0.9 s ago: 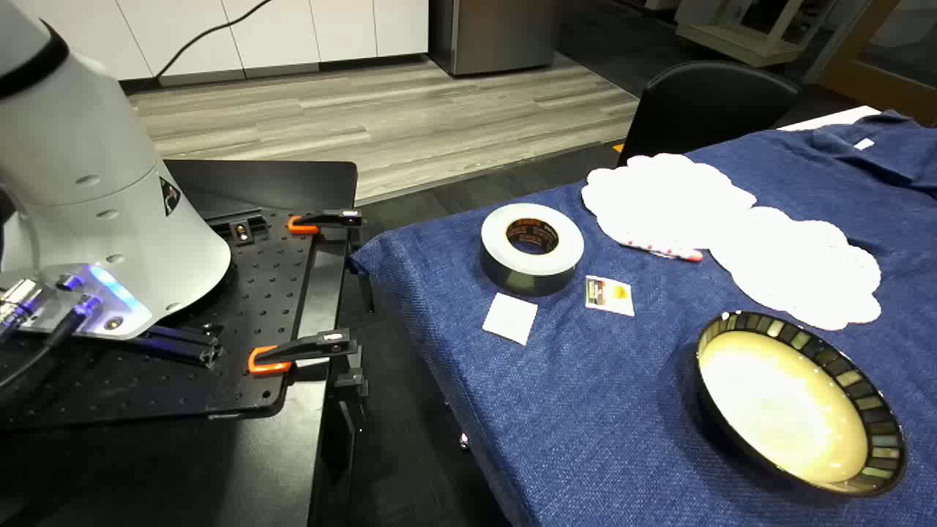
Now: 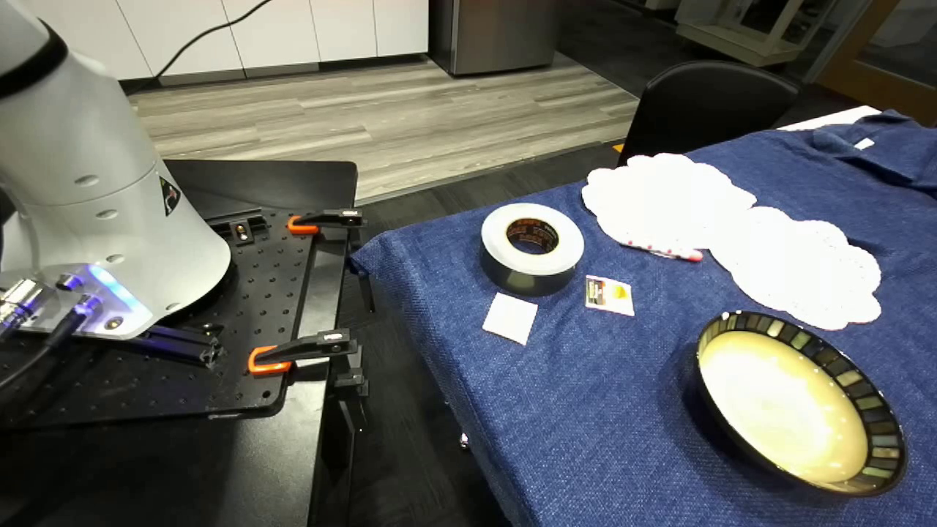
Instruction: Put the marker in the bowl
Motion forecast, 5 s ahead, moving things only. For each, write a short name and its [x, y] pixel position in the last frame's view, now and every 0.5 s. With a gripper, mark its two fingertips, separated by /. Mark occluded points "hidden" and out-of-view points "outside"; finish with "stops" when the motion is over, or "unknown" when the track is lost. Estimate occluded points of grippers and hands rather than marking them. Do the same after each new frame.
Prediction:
gripper: outside outside [664, 39]/[663, 8] [659, 128]/[658, 94] [661, 133]/[660, 99] [679, 173]/[676, 138] [689, 217]/[683, 182] [694, 240]/[686, 205] [692, 253]/[685, 222] [688, 258]/[684, 237] [681, 258]/[679, 250]

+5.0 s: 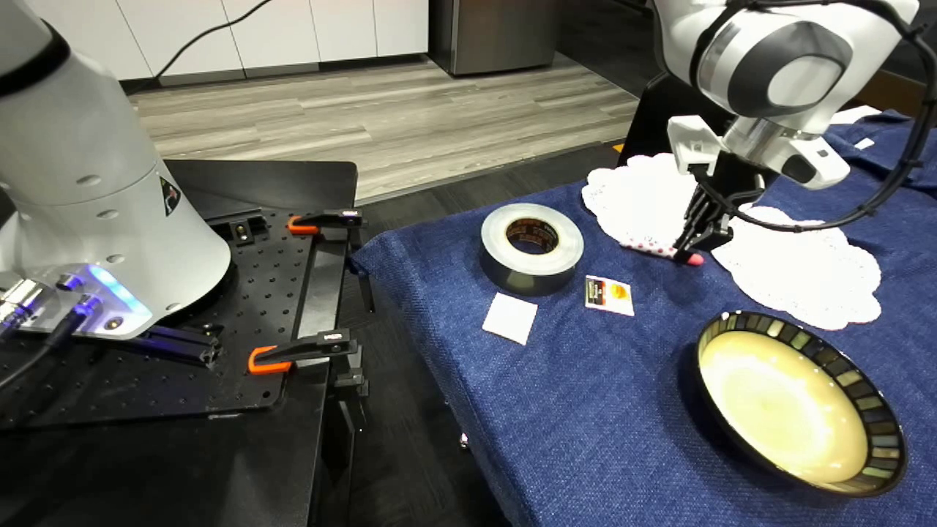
white marker with pink dots: [662, 252] [676, 242] [747, 234] [819, 231] [856, 285] [892, 339] [824, 379] [775, 404] stops
gripper: [681, 258]/[679, 250] [695, 249]/[693, 242] [749, 222]/[747, 214] [855, 238]/[852, 228] [921, 286]/[918, 273] outside [905, 416]/[906, 394] [905, 426]/[906, 371] [935, 381]/[934, 319] [931, 340]/[927, 270] [916, 340]/[913, 270]

